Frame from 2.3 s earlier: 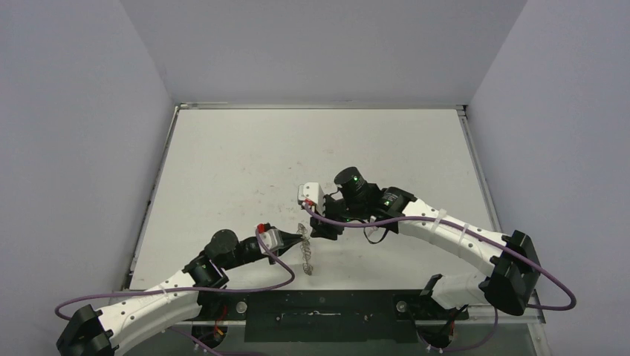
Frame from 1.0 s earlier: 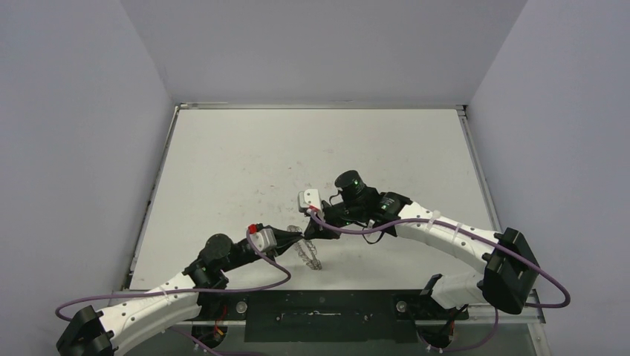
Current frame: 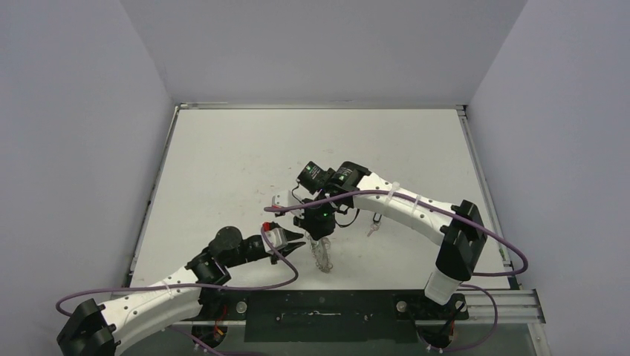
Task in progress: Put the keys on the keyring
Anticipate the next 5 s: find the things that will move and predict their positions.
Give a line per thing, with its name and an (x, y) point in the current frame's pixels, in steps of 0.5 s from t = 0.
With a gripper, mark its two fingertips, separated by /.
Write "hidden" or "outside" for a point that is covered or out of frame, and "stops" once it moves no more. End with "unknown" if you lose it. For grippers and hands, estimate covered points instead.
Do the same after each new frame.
metal disc with keyrings: (319, 250) (318, 250) (318, 251) (318, 251) (318, 251) (308, 249) (308, 245) (304, 246) (312, 249) stops
robot's right gripper: (314, 239)/(314, 239) (312, 242)/(312, 242) (312, 243)/(312, 243) (310, 242)/(310, 242) (310, 242)/(310, 240) (317, 238)/(317, 223) (308, 235)/(307, 230) (306, 235)/(306, 235) stops

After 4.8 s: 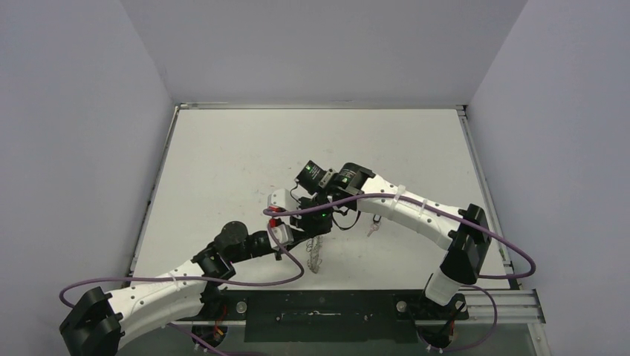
metal disc with keyrings: (314, 248) (309, 246) (307, 245) (306, 243) (305, 237) (315, 227) (309, 227) (304, 226) (301, 226) (303, 232) (301, 233)
robot's left gripper: (311, 235)/(311, 236) (310, 235)/(310, 235) (310, 232)/(310, 232) (309, 231)/(309, 231) (305, 226)/(305, 226) (318, 211)/(318, 211) (314, 195)/(322, 204) (271, 202)/(294, 211) (259, 241)/(278, 242) (268, 241)/(284, 240) (276, 237)/(288, 237)
robot's right gripper: (309, 236)/(309, 236) (322, 235)/(323, 219) (315, 231)/(315, 228) (313, 235)/(313, 232) (323, 235)/(330, 204) (341, 201)/(366, 186) (353, 206)/(379, 202) (322, 227)/(344, 222) (311, 222)/(326, 219) (322, 228)/(323, 228) (307, 246)/(316, 246)

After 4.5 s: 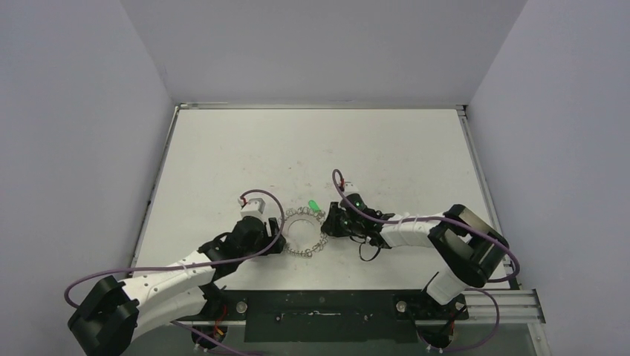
key with green tag: (315, 208) (316, 211) (317, 214) (318, 217) hidden hidden (326, 251) (325, 252) (320, 258) stops
robot's left gripper: (268, 241)/(285, 240) (276, 237)/(288, 237) (272, 235)/(284, 235) (272, 243)/(283, 241) (278, 238)/(281, 237) (288, 222)/(290, 223) (280, 218)/(292, 220) (266, 242)/(278, 242) (272, 238)/(283, 237) (272, 229)/(283, 230) (285, 234)/(293, 236)
robot's right gripper: (322, 229)/(323, 229) (307, 246)/(317, 246) (328, 228)/(343, 227) (316, 226)/(326, 225) (319, 239)/(320, 239) (313, 264)/(315, 263) (322, 251)/(334, 247) (327, 246)/(339, 244) (315, 251)/(325, 249) (326, 240)/(340, 234) (318, 240)/(323, 238)

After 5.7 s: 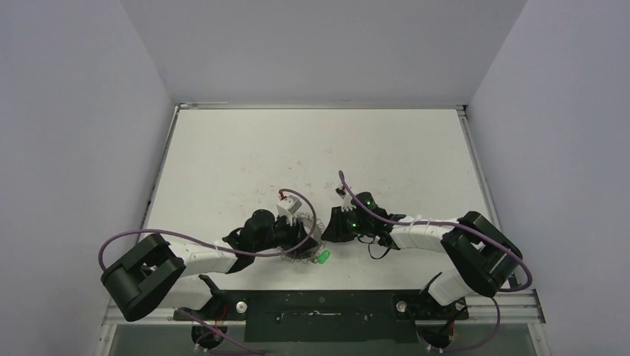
robot's left gripper: (312, 238)/(318, 242) (315, 241)/(320, 245) (320, 242)/(325, 245) (321, 240)/(323, 241) (315, 236)/(318, 238) (311, 240)/(315, 242) (291, 236)/(298, 239) (274, 241)/(282, 242) (272, 245)/(281, 247) stops
robot's right gripper: (322, 238)/(324, 237) (324, 245)/(328, 244) (322, 245)/(324, 245) (323, 245)/(324, 245) (322, 248)/(326, 248) (314, 243)/(317, 242) (303, 245)/(308, 243) (306, 252)/(313, 248) (297, 253)/(308, 245) (297, 257)/(307, 249) (300, 256)/(307, 251)

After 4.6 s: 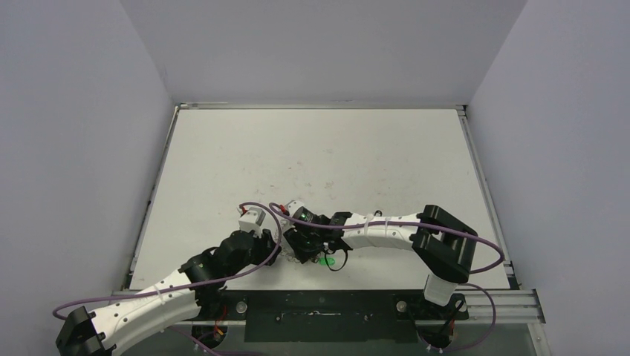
robot's right gripper: (298, 256)/(307, 249) (301, 256)/(308, 251) (303, 259)/(315, 251) (305, 256)/(312, 251) (308, 256)/(313, 253) (316, 254)/(316, 254) (316, 252)/(317, 251) (314, 252)/(318, 249) (308, 246)/(311, 244) (311, 249)/(313, 247) (315, 250)/(316, 249)

